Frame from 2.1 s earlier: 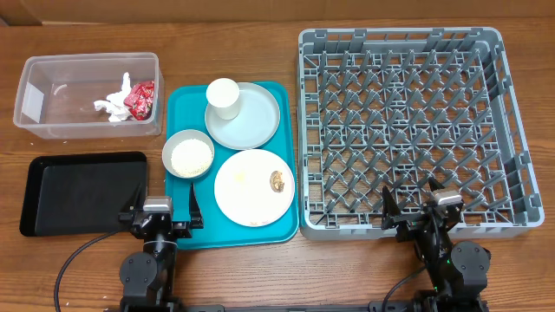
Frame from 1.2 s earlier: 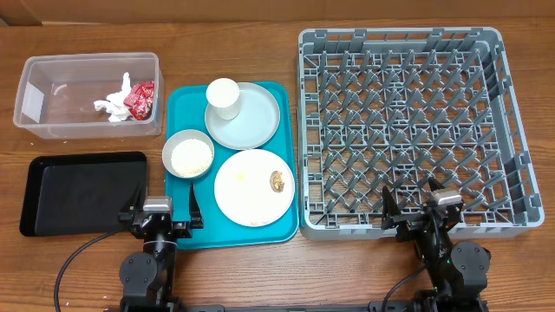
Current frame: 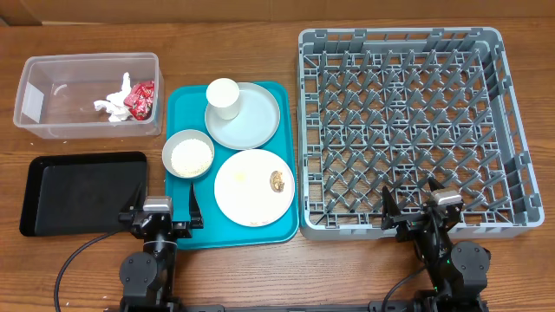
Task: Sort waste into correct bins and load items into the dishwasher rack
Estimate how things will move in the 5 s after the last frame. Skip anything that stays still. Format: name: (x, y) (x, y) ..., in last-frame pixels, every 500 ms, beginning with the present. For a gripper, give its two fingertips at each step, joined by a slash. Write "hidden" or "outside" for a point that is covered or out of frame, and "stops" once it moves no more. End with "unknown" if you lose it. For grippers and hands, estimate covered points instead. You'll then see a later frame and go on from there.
robot's left gripper: (142, 184)/(190, 183) (142, 184)/(190, 183) (142, 184)/(190, 183) (140, 183)/(188, 182) (160, 176)/(208, 185) (161, 174)/(210, 186) (173, 145)/(219, 154) (173, 141)/(218, 142) (106, 175)/(149, 148) (94, 185)/(130, 153) (114, 178)/(154, 152)
robot's right gripper: (384, 188)/(429, 179) (384, 188)/(429, 179) (384, 188)/(429, 179) (384, 187)/(429, 179) (379, 187)/(424, 176) (388, 183)/(437, 166) (391, 146)/(439, 139) (363, 138)/(405, 137) (283, 161)/(324, 145) (253, 181)/(293, 162) (257, 166)/(294, 153)

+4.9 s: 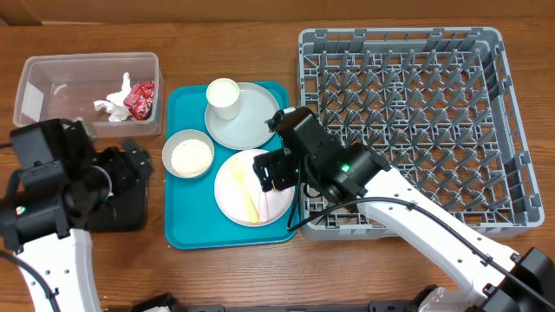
white cup: (224, 98) (224, 98) (224, 98) (224, 98) (224, 99) (236, 96) (250, 92) (266, 90) (269, 92) (287, 103) (299, 106)
robot's left gripper: (108, 181)/(147, 154) (152, 123)/(191, 113) (182, 91)/(214, 89) (195, 92)/(215, 89) (208, 98)/(211, 97) (209, 100)/(210, 100) (224, 80)/(224, 80) (247, 83)/(248, 83) (251, 81)/(251, 81) (268, 90)/(268, 91) (278, 92)/(278, 92)
robot's right gripper: (256, 169)/(294, 155) (293, 142)/(337, 139) (346, 146)/(393, 155) (347, 147)/(393, 157) (348, 149)/(394, 158) (347, 145)/(393, 155) (302, 143)/(338, 135) (283, 154)/(296, 117) (284, 143)/(294, 101) (289, 125)/(299, 80) (291, 119)/(299, 85)

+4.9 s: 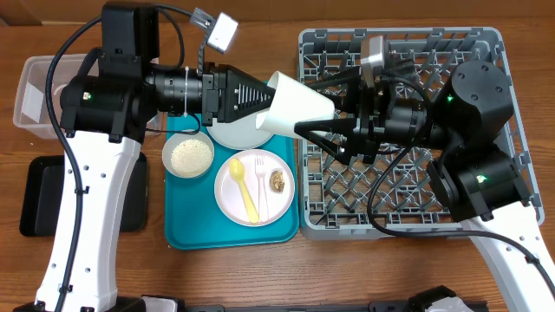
white cup: (296, 107) (313, 103) (358, 119) (432, 166) (434, 178) (427, 179) stops
robot's left gripper: (278, 94)/(278, 94) (268, 78)/(276, 87) (196, 69)/(220, 77) (153, 93)/(196, 94) (154, 97)/(197, 97) (153, 97)/(199, 98) (145, 123)/(193, 119) (193, 161)/(233, 156) (113, 162)/(158, 138) (68, 163)/(125, 133) (70, 159)/(126, 129)
robot's right gripper: (291, 120)/(299, 85) (292, 121)/(300, 92) (357, 112)/(382, 111) (429, 169)/(460, 182) (430, 171)/(459, 183) (417, 166)/(460, 183) (421, 111)/(467, 131) (402, 130)/(443, 145) (309, 141)/(344, 135) (244, 163)/(272, 156) (232, 188)/(251, 180)

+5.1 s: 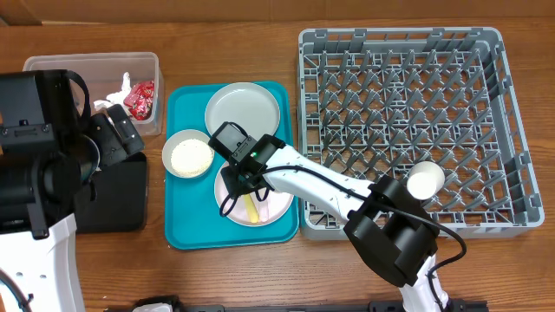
yellow plastic spoon: (244, 189) (244, 189) (251, 180) (274, 151) (302, 143) (314, 149) (311, 159) stops
pale pink plastic fork: (261, 187) (261, 187) (261, 187) (261, 187) (261, 187) (261, 187) (261, 187) (261, 187) (265, 183) (291, 151) (314, 126)
robot's right gripper: (233, 187)/(252, 180) (236, 191)/(250, 185) (249, 187)/(251, 186) (261, 138)/(263, 137) (324, 114)/(326, 114) (303, 135)/(325, 131) (241, 166)/(262, 159) (251, 187)/(273, 182) (260, 186)/(265, 185) (260, 165)/(262, 164) (318, 110)/(320, 110)

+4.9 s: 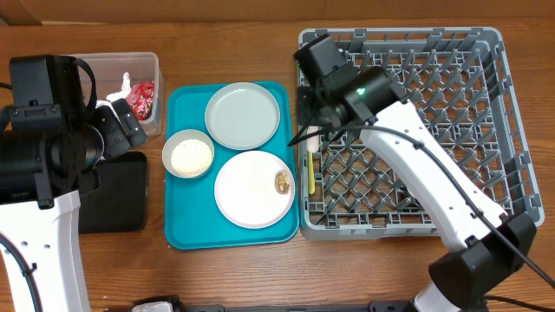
pale pink plastic fork: (314, 124) (312, 141) (311, 154) stops
pale pink plate: (254, 189) (254, 189) (254, 189) (254, 189) (254, 189) (254, 190) (254, 191) (255, 199) (245, 173) (155, 167) (116, 188)
brown food scrap: (282, 183) (282, 183) (282, 183) (282, 183) (282, 183) (282, 183) (282, 183) (283, 193) (274, 170) (189, 150) (144, 175)
robot's left gripper: (76, 154)/(131, 126) (76, 154)/(130, 126) (95, 150)/(145, 121) (149, 151)/(201, 133) (198, 176)/(235, 165) (217, 205)/(245, 199) (209, 208)/(225, 203) (217, 212)/(217, 212) (204, 185)/(204, 185) (129, 197)/(129, 197) (60, 233)/(60, 233)
robot's right gripper: (314, 109)/(316, 109) (309, 130)/(334, 126) (320, 106)/(362, 106) (360, 137)/(419, 135) (357, 135)/(415, 133) (351, 135)/(408, 132) (349, 135)/(405, 132) (349, 135)/(405, 132) (349, 135)/(405, 132) (349, 136)/(405, 133) (347, 140)/(403, 137)

